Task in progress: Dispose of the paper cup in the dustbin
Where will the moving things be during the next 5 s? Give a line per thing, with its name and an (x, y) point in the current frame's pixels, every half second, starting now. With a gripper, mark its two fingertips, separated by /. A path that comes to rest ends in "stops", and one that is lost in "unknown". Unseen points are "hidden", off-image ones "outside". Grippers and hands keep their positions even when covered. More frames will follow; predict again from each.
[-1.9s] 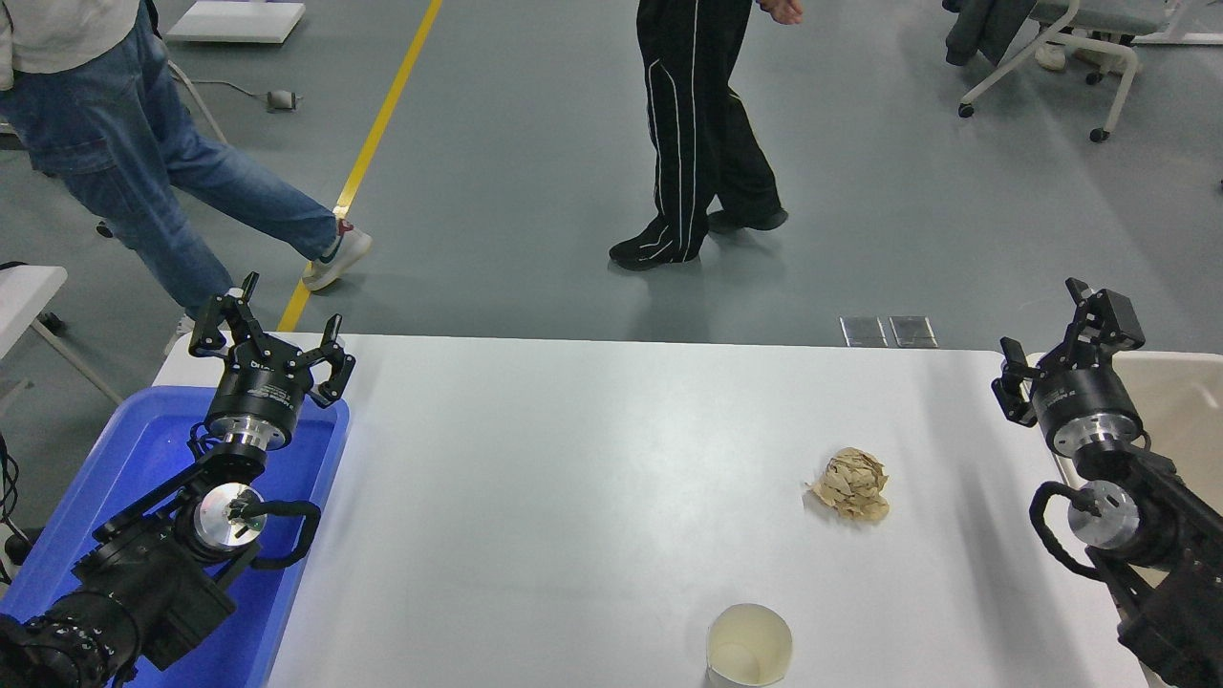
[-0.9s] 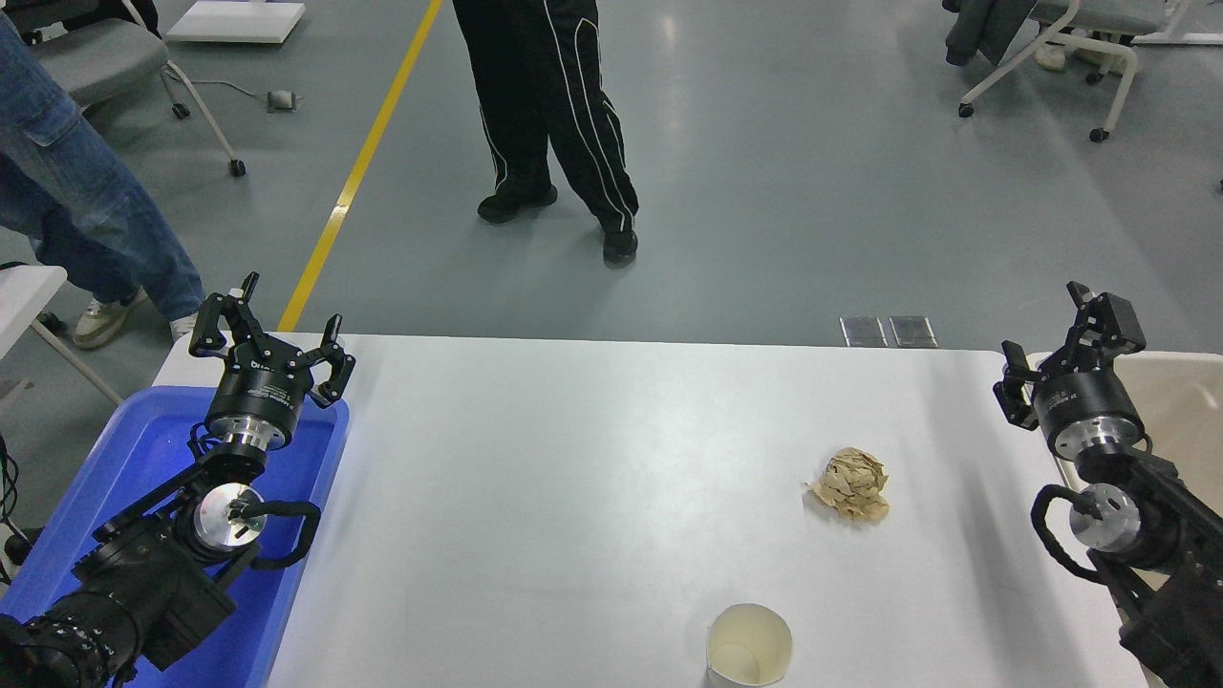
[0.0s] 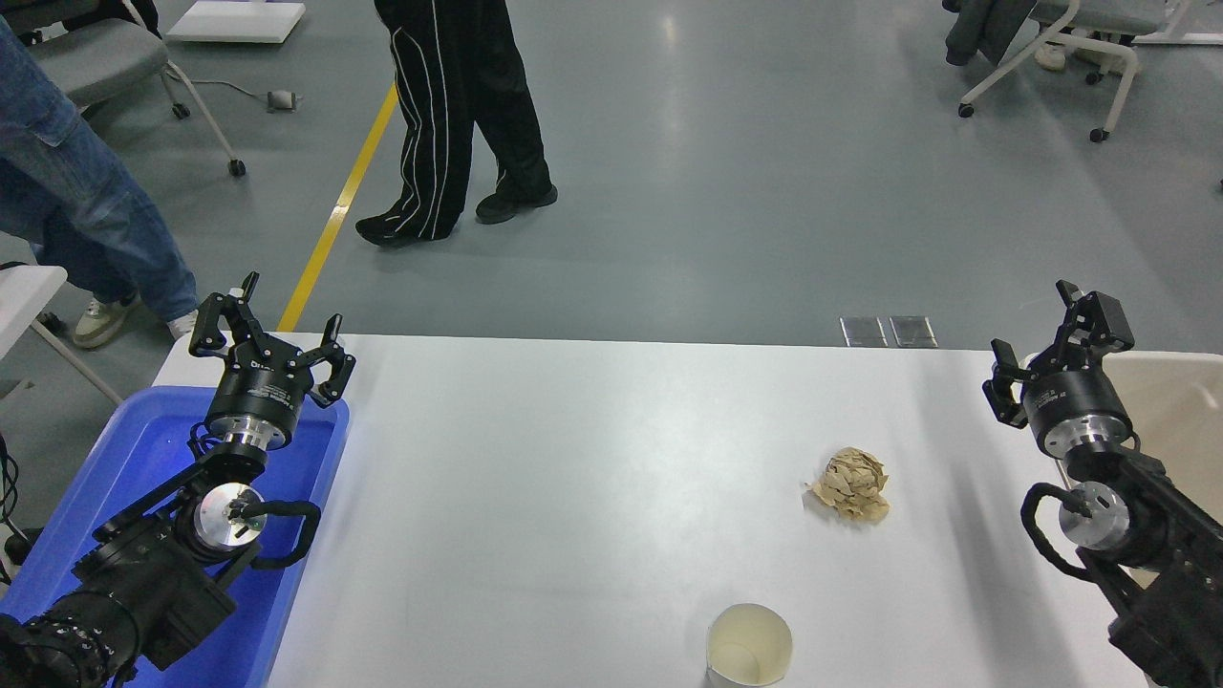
robot's right gripper: (1068, 278)/(1006, 331) (1077, 270)/(1021, 328) (1148, 206)/(1115, 278) (1090, 246)/(1118, 301) (995, 430)/(1051, 429) (900, 531)/(949, 495) (818, 587)/(859, 540) (769, 616)/(810, 566) (763, 637)/(806, 594) (751, 645)/(792, 608) (763, 621)/(763, 621)

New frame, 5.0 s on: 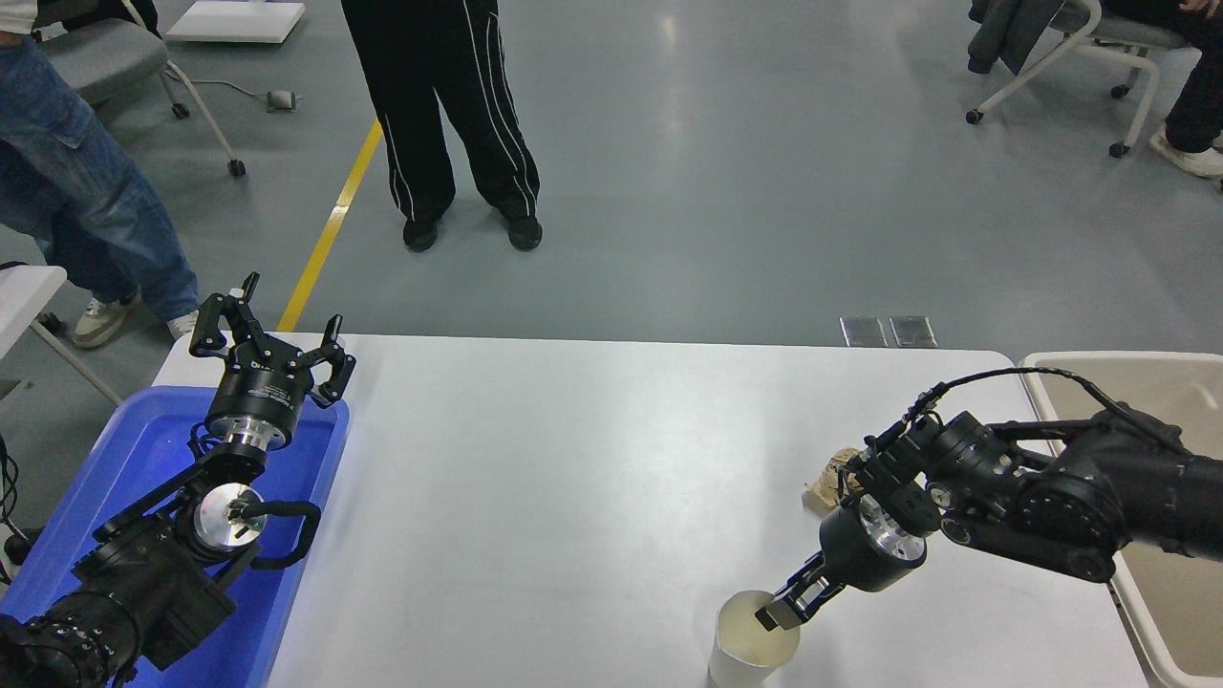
white paper cup: (753, 648) (757, 623) (747, 541) (743, 398) (844, 261) (1055, 193) hidden hidden hidden (1219, 510) hidden
robot's right gripper: (763, 622)/(763, 622) (767, 607)/(767, 607) (759, 529)/(759, 529) (757, 365)/(757, 365) (821, 264)/(821, 264) (1150, 175)/(1150, 175) outside outside outside outside outside

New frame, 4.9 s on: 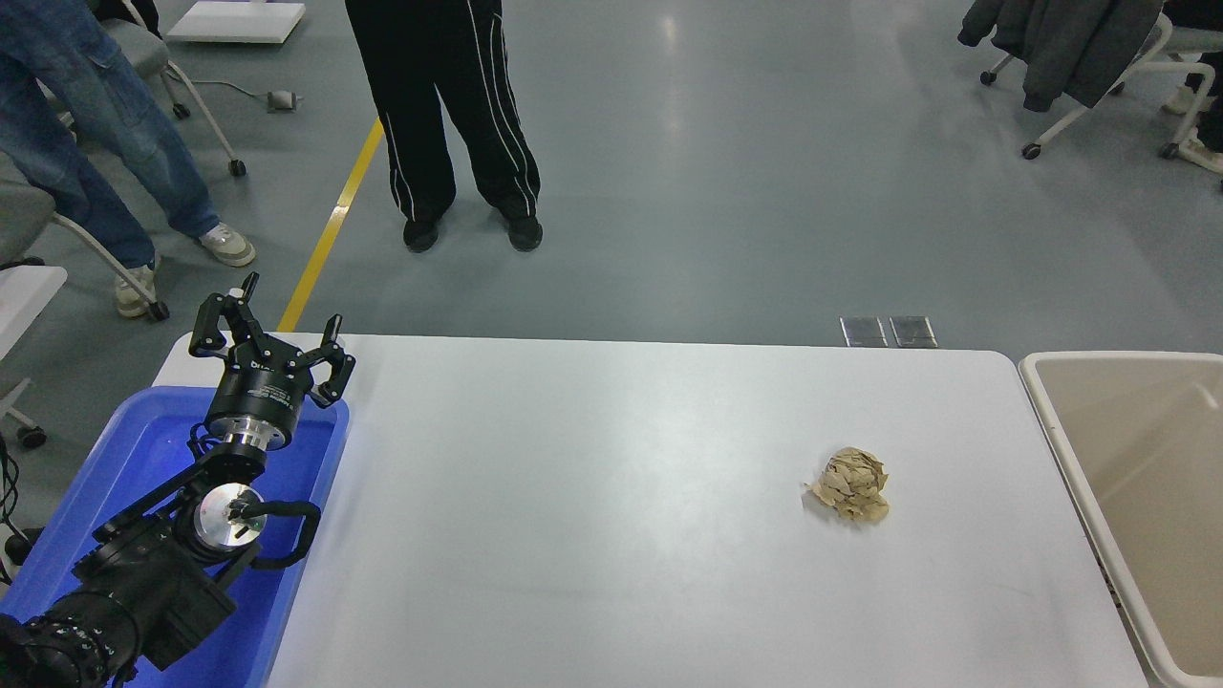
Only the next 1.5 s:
robot's right gripper: outside outside outside outside/(1185, 33)

